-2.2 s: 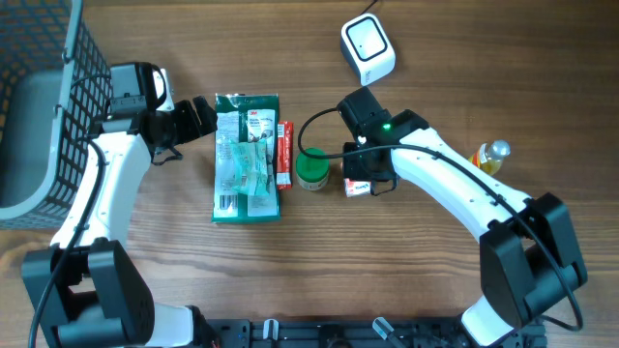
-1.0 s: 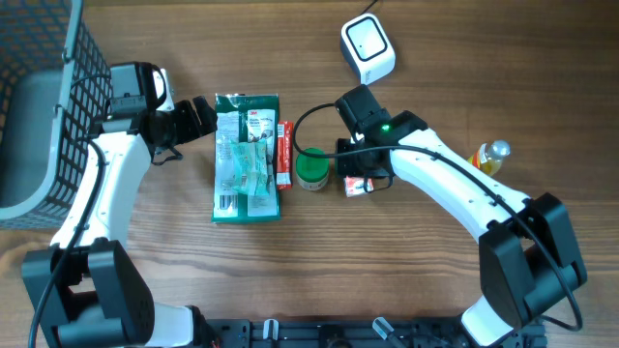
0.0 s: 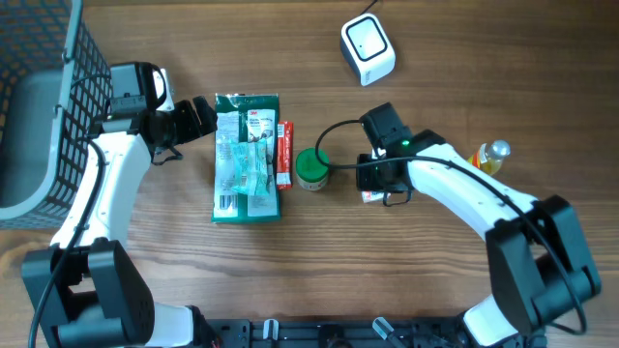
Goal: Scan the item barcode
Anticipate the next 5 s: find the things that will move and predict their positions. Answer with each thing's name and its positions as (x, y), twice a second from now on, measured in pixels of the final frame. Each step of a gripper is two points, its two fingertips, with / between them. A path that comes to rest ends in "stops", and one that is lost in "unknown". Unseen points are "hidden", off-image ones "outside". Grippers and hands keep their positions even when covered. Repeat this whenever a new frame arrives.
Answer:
small red and white packet: (372, 183) (372, 183) (372, 183) (372, 183) (372, 183) (363, 185) (351, 185) (327, 167) (320, 163) stops
robot's right gripper: (361, 180)/(378, 181) (352, 182)/(369, 181) (378, 180)/(396, 180) (379, 179)/(397, 180) (381, 187)/(393, 187) (373, 188)/(384, 188) (359, 189)/(360, 189) (337, 168)/(337, 168) (331, 170)/(331, 171) stops

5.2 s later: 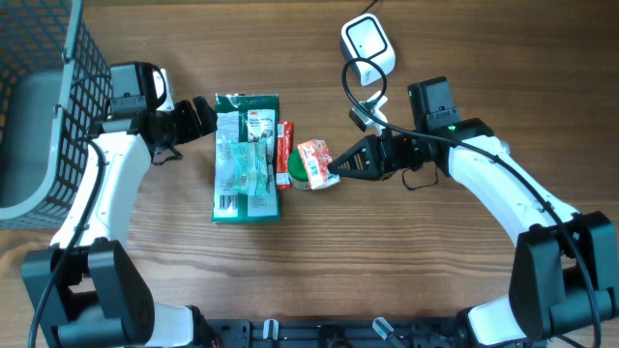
small red and white packet: (318, 164) (318, 162) (332, 162) (346, 165) (360, 155) (392, 83) hidden hidden hidden (387, 174) (397, 194)
robot's right gripper: (331, 169)/(331, 169) (330, 168)/(330, 168) (345, 163)/(346, 163) (357, 172)/(357, 172) (366, 171)/(367, 171) (424, 78)/(425, 78) (394, 33)/(395, 32) (380, 37)/(380, 36) (400, 88)/(400, 87) (393, 168)/(394, 168) (379, 174)/(404, 173)

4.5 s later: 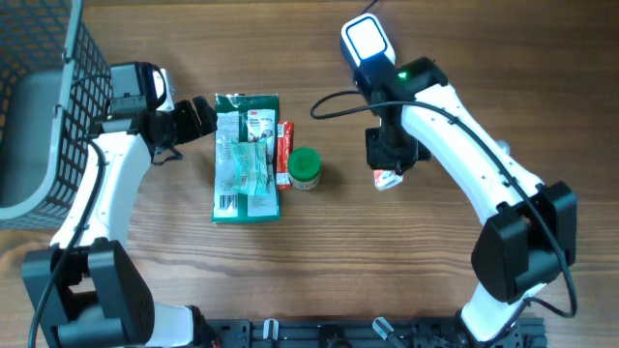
small red and white packet: (387, 174) (397, 194) (398, 196) (399, 196) (399, 196) (399, 196) (413, 191) stops
robot's right gripper: (393, 168)/(394, 168) (379, 174)/(404, 173) (381, 193)/(381, 193) (372, 197)/(373, 197) (369, 206)/(371, 206) (376, 204)/(379, 204) (399, 204)/(402, 204) (389, 200)/(391, 201) (388, 201)/(389, 201) (388, 201)/(389, 201) (378, 167)/(379, 167)

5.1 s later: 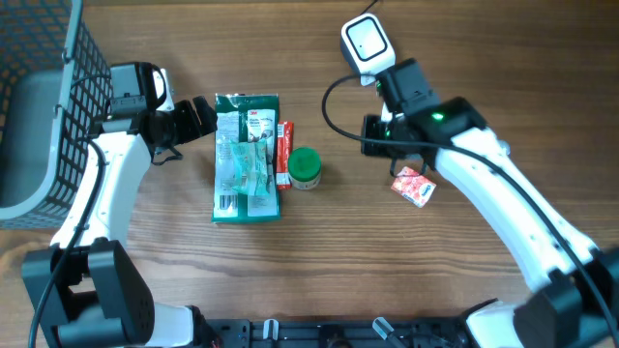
robot's right gripper: (366, 139)/(374, 139) (342, 152)/(371, 154) (341, 150)/(370, 152) (336, 152)/(366, 153) (321, 164)/(352, 162) (321, 164)/(352, 162) (320, 163)/(354, 161) stops

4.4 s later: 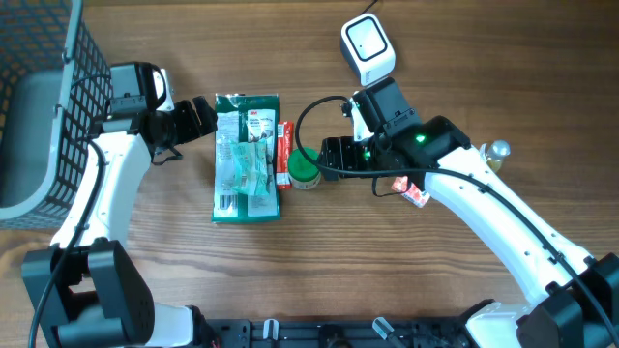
robot's right gripper: (319, 164)/(357, 161) (319, 164)/(357, 161) (319, 164)/(357, 161) (319, 163)/(358, 161) (307, 162)/(346, 158) (288, 160)/(335, 156) (285, 165)/(331, 160) (285, 165)/(330, 160) (275, 169)/(318, 162) (289, 174)/(333, 168) (295, 164)/(340, 160)

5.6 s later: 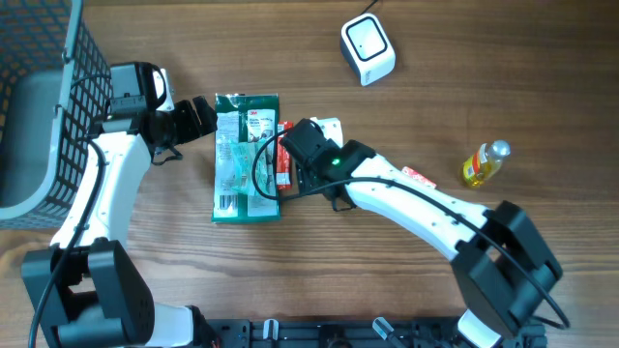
robot's right gripper: (310, 173)/(343, 168) (303, 165)/(350, 156) (300, 164)/(345, 153) (309, 170)/(342, 162) (331, 170)/(360, 168) (316, 167)/(362, 162) (335, 153)/(382, 152) (325, 173)/(370, 168) (326, 182)/(371, 176) (328, 186)/(370, 180) (335, 185)/(374, 181)

